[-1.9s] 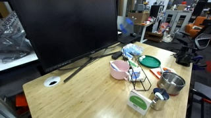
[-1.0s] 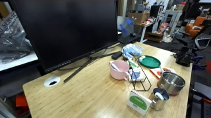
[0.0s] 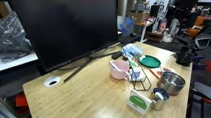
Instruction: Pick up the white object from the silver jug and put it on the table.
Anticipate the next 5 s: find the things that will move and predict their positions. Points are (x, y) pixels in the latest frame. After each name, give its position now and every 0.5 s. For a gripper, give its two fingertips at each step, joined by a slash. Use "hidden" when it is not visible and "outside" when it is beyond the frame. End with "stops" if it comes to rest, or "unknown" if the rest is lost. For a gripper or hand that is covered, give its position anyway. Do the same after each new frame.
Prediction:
black robot gripper: (166, 27)/(182, 32) (161, 36)/(179, 43) (159, 42)/(178, 51) (156, 45)/(175, 56) (144, 63)/(165, 74) (146, 73)/(169, 82) (147, 80)/(173, 91) (147, 86)/(170, 100) (143, 84)/(165, 99) (144, 85)/(162, 100) (145, 88)/(158, 98)

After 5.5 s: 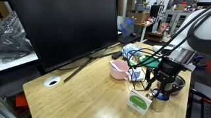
small white and blue object: (157, 95) (154, 92) (152, 90) (151, 90) (150, 88) (149, 83) (148, 79) hidden hidden hidden hidden
silver jug: (159, 100) (155, 97) (152, 94) (152, 94) (151, 94) (151, 94) (151, 93) stops
steel saucepan with red base: (171, 83) (171, 83) (171, 83) (171, 83) (171, 83) (171, 83) (175, 83) (183, 82) stops
black robot gripper: (146, 90)/(155, 97) (148, 91)/(152, 95) (149, 93)/(151, 95) (148, 92)/(150, 94) (146, 89)/(148, 91) (144, 84)/(146, 86) (149, 78)/(151, 80) (161, 74)/(163, 75) (163, 71)/(165, 72) (166, 68)/(167, 69) (167, 66)/(169, 67)

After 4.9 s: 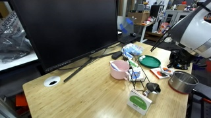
black robot gripper: (167, 66)/(169, 67) (167, 66)/(169, 67) (166, 64)/(168, 65) (162, 69)/(164, 71) (162, 75)/(164, 77) (161, 74)/(163, 76) (156, 70)/(158, 72) (151, 70)/(153, 72) (151, 76)/(153, 78) (152, 80)/(154, 82) (151, 79)/(154, 81)

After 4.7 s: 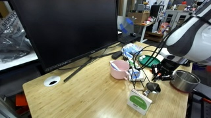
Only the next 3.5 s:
black robot gripper: (152, 80)/(154, 82) (150, 78)/(155, 81) (148, 76)/(158, 83) stops

